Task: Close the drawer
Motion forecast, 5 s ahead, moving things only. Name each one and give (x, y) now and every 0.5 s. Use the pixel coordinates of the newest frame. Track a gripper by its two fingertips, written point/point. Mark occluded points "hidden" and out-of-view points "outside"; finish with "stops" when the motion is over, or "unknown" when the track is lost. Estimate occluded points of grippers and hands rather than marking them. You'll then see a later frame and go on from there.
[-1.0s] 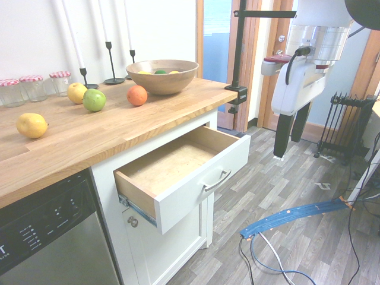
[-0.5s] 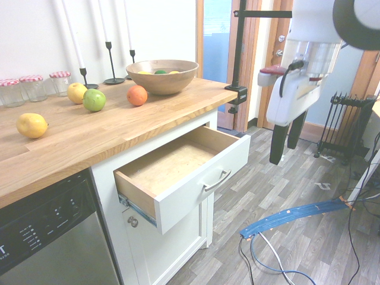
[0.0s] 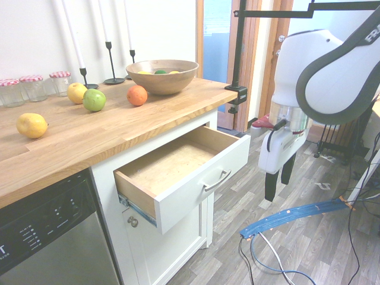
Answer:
white wooden drawer: (182, 175) (182, 175) (182, 175) (182, 175) (182, 175) (182, 175) (182, 175) (182, 175) (177, 172) (165, 166) (159, 163)
robot gripper: (269, 200)/(284, 183) (261, 214)/(276, 197) (246, 217)/(260, 201) (236, 216)/(249, 199) (235, 213)/(246, 201) (235, 209)/(242, 203) (232, 204)/(236, 202) (224, 198)/(227, 197) (212, 191)/(215, 190) (198, 175)/(201, 174) (187, 174)/(190, 172)

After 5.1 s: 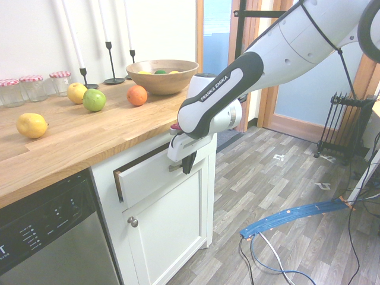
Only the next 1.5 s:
robot gripper: (185, 173)/(188, 172) (183, 173)/(186, 172) (204, 176)/(207, 174) (238, 178)/(241, 177)

